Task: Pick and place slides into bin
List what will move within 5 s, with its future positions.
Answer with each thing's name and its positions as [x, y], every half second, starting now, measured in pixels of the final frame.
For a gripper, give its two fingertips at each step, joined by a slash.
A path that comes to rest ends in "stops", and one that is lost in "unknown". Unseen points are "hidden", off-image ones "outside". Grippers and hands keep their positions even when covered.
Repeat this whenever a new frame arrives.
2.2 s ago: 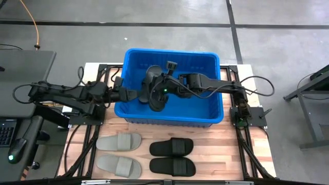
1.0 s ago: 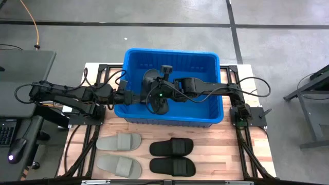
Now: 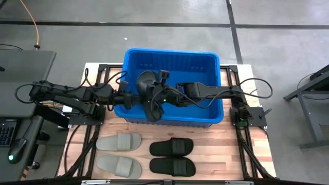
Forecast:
black slide sandal: [150, 96] [144, 98] [139, 98] [138, 96] [136, 95] [136, 95] [137, 96] [139, 93] [144, 87] [147, 83] [147, 83]
robot's left gripper: [146, 98]/[147, 98] [144, 97]/[144, 98] [134, 99]/[134, 100] [134, 97]/[134, 98] [134, 98]/[134, 99] [134, 98]/[134, 100] [134, 97]/[134, 98] [134, 97]/[134, 98] [129, 92]/[130, 96] [115, 77]/[116, 79] [103, 67]/[103, 69]
robot's right gripper: [148, 86]/[148, 86] [155, 83]/[157, 77] [148, 86]/[150, 80] [148, 71]/[149, 67] [147, 81]/[147, 80] [144, 76]/[143, 75] [142, 76]/[142, 75] [141, 77]/[141, 77] [148, 75]/[148, 75] [157, 66]/[157, 66] [152, 70]/[152, 70]

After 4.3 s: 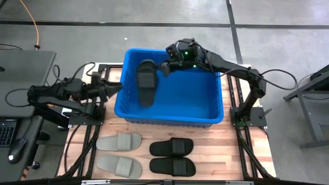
black slide sandal: [147, 83] [147, 83] [147, 84] [147, 84] [148, 87] [148, 89] stops
robot's left gripper: [122, 83]/[123, 86] [106, 68]/[106, 71] [104, 68]/[104, 71] [104, 68]/[104, 71] [104, 68]/[104, 71] [104, 68]/[104, 71] [105, 68]/[104, 72] [105, 68]/[104, 72] [105, 69]/[105, 72] stops
robot's right gripper: [153, 67]/[153, 67] [157, 64]/[157, 64] [150, 70]/[150, 70] [151, 71]/[151, 71] [152, 76]/[152, 76] [157, 78]/[158, 78] [159, 76]/[164, 77] [157, 73]/[162, 73] [156, 71]/[161, 70] [158, 83]/[162, 81] [175, 118]/[178, 113]

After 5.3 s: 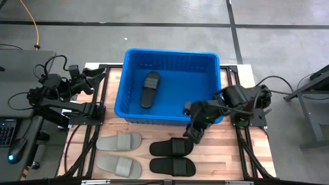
black slide sandal: [173, 166] [173, 166] [173, 166] [173, 166] [173, 166] [173, 167] [174, 167] [175, 168] [176, 168] [176, 166] [168, 156]
robot's left gripper: [105, 69]/[106, 74] [108, 75]/[106, 82] [110, 80]/[105, 89] [109, 80]/[105, 88] [109, 79]/[106, 88] [109, 79]/[106, 88] [110, 80]/[106, 88] [110, 80]/[106, 88] [110, 80]/[106, 88] [112, 87]/[107, 94] [111, 108]/[101, 114]
robot's right gripper: [183, 136]/[186, 130] [186, 142]/[190, 138] [185, 168]/[191, 167] [186, 183]/[191, 183] [189, 170]/[194, 171] [182, 163]/[187, 164] [178, 170]/[182, 170] [178, 171]/[178, 171] [184, 172]/[184, 172] [183, 168]/[183, 168] [178, 162]/[178, 162]

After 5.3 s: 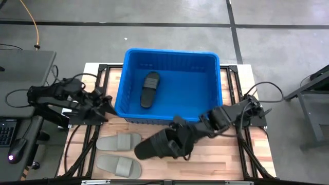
black slide sandal: [159, 143] [153, 136] [147, 129] [141, 124] [141, 124] [139, 119] [135, 110] [135, 98] [136, 94] [137, 94] [141, 95]
robot's left gripper: [117, 115]/[108, 121] [130, 119]/[123, 126] [135, 124]/[129, 130] [133, 129]/[132, 130] [132, 130]/[130, 131] [127, 130]/[126, 131] [127, 116]/[126, 118] [129, 105]/[128, 106] [131, 103]/[130, 105] stops
robot's right gripper: [167, 146]/[167, 146] [159, 127]/[159, 127] [154, 124]/[154, 124] [151, 122]/[151, 122] [151, 121]/[151, 121] [159, 127]/[160, 126] [163, 127]/[167, 123] [149, 122]/[156, 117] [135, 115]/[142, 110] [131, 106]/[136, 101] [134, 103]/[134, 103]

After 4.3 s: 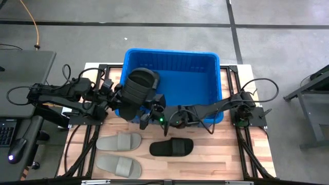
black slide sandal: [136, 94] [139, 95] [143, 96] [149, 95] [157, 89] [162, 84] [166, 79] [167, 82] [167, 87] stops
robot's left gripper: [131, 103]/[130, 104] [131, 103]/[130, 105] [131, 100]/[128, 106] [131, 101]/[127, 110] [124, 98]/[116, 109] [118, 95]/[109, 106] [116, 93]/[104, 103] stops
robot's right gripper: [132, 107]/[137, 101] [133, 104]/[134, 103] [137, 108]/[138, 107] [150, 107]/[151, 107] [161, 103]/[162, 103] [161, 88]/[163, 88] [166, 82]/[167, 82] [166, 88]/[167, 88] [168, 91]/[169, 92] [165, 94]/[166, 94] [164, 92]/[166, 93]

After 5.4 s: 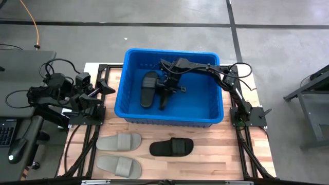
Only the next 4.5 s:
black slide sandal: [166, 91] [167, 92] [171, 93] [172, 92] [173, 91] [174, 91] [174, 91] [173, 90] [170, 88] [167, 88]
robot's right gripper: [165, 96]/[166, 97] [169, 96]/[171, 97] [174, 96]/[177, 96] [174, 95]/[178, 95] [180, 94]/[186, 93] [184, 92]/[187, 91] [187, 95]/[187, 95] [181, 97]/[181, 97] [182, 92]/[182, 92] [173, 91]/[173, 91]

